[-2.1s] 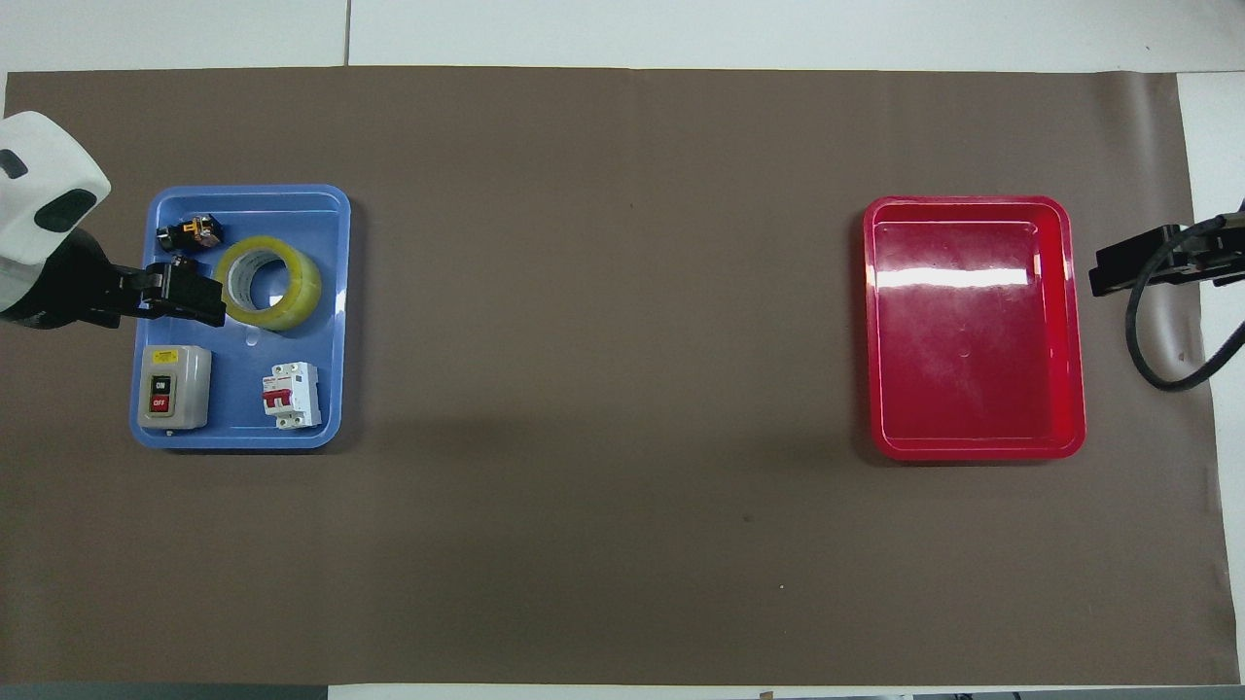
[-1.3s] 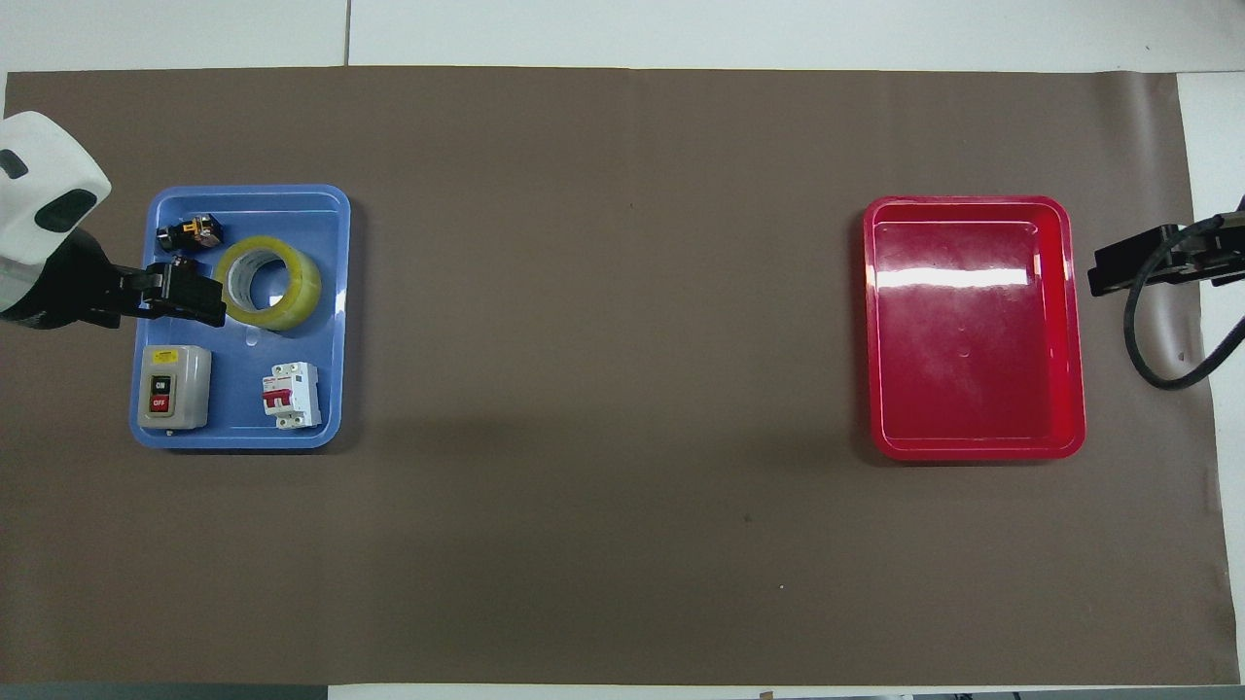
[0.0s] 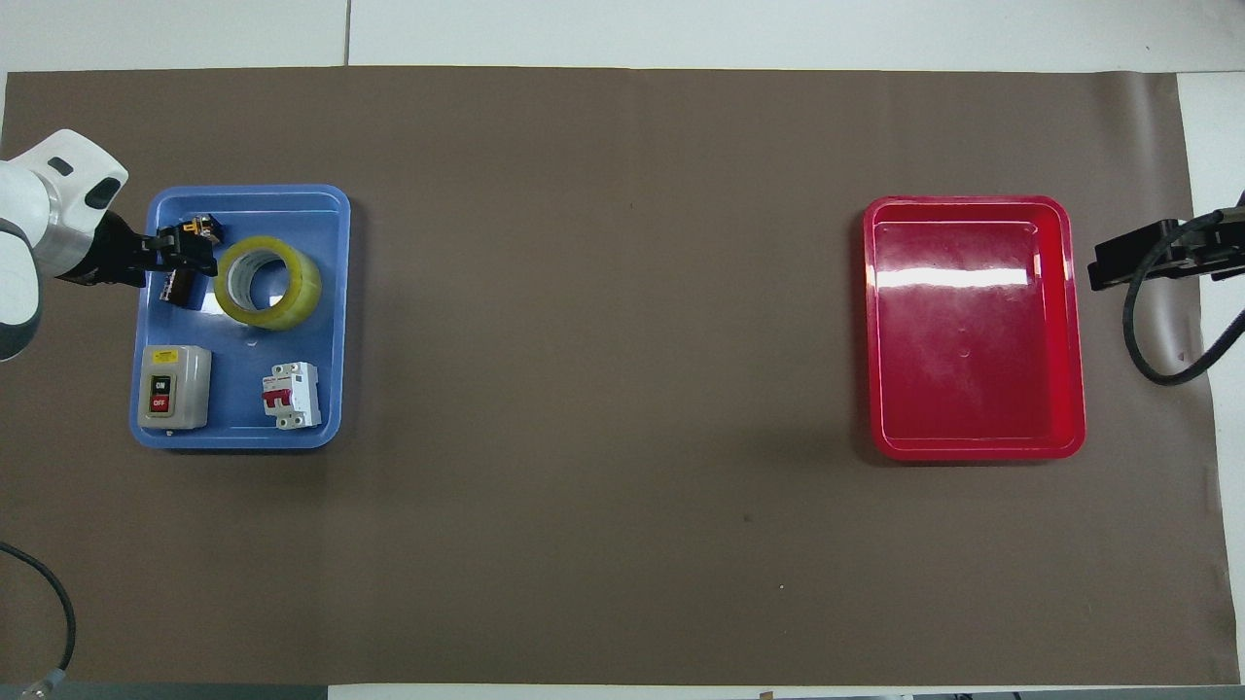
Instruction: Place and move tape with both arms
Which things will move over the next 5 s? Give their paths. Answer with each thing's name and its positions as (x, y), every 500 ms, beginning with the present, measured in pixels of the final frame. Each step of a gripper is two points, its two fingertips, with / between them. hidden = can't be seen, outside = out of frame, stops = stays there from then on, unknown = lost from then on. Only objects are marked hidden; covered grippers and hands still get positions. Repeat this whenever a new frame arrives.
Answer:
yellow tape roll: (268, 282) (268, 282) (268, 282) (268, 283) (268, 286) (334, 260) (589, 285) (637, 311) (631, 321) stops
robot's left gripper: (203, 262)/(134, 273) (236, 272)/(176, 281) (239, 276)/(191, 284) (245, 283)/(202, 293) (233, 288)/(218, 292) (311, 253)/(293, 258) (572, 302)/(557, 309) (608, 321)/(594, 328) (607, 328)/(591, 336) (599, 288)/(536, 324) (378, 267)/(291, 297)
robot's right gripper: (1216, 264)/(1102, 274) (1217, 264)/(1103, 274) (1217, 264)/(1103, 274) (1217, 264)/(1102, 274) (1217, 264)/(1102, 274) (1204, 274)/(1092, 279) (1204, 277)/(1093, 283) (1203, 281)/(1091, 285) (1177, 281)/(1067, 287) (1185, 283)/(1073, 285) (1169, 288)/(1060, 289)

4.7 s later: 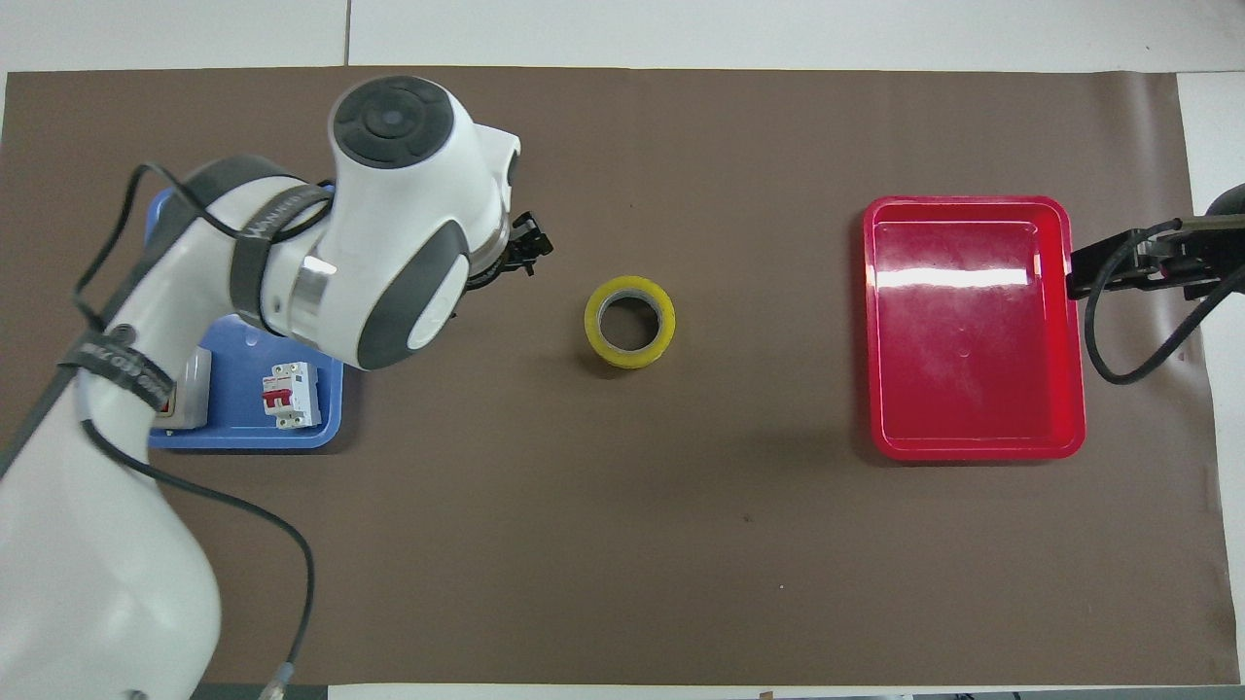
yellow tape roll: (630, 323) (630, 323) (630, 323) (630, 323) (630, 323) (637, 321) (814, 277) (964, 303) (969, 331) stops
robot's left gripper: (521, 263)/(451, 303) (295, 287)/(198, 308) (182, 347)/(77, 353) (186, 345)/(81, 350) (178, 343)/(71, 348) stops
robot's right gripper: (1190, 284)/(1078, 285) (1058, 270)/(959, 274) (779, 281)/(699, 283) (709, 286)/(641, 298) (690, 299)/(637, 312) (674, 312)/(659, 316) (847, 265)/(829, 268) (1010, 283)/(994, 289) (1004, 313)/(989, 319) stops

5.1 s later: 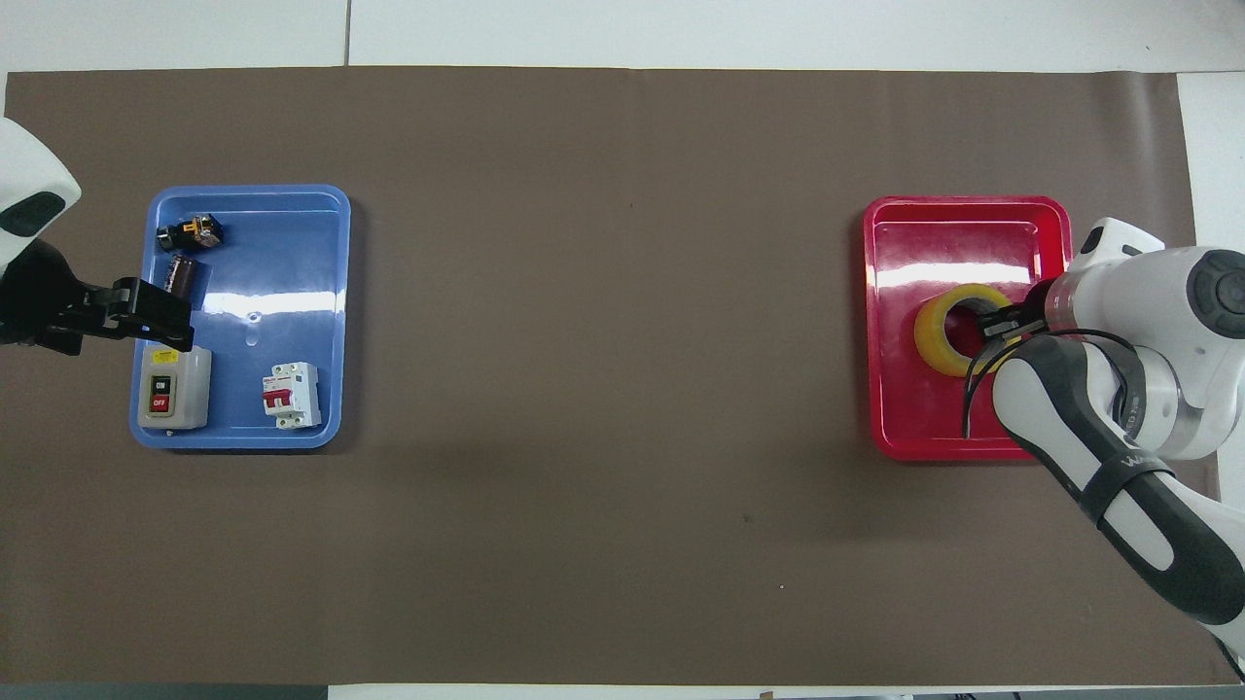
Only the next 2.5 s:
robot's right gripper: (1010, 309)/(985, 317) (1091, 283)/(1012, 297) (1237, 289)/(1125, 288) outside/(1150, 281) outside/(1142, 281) outside/(1139, 290)

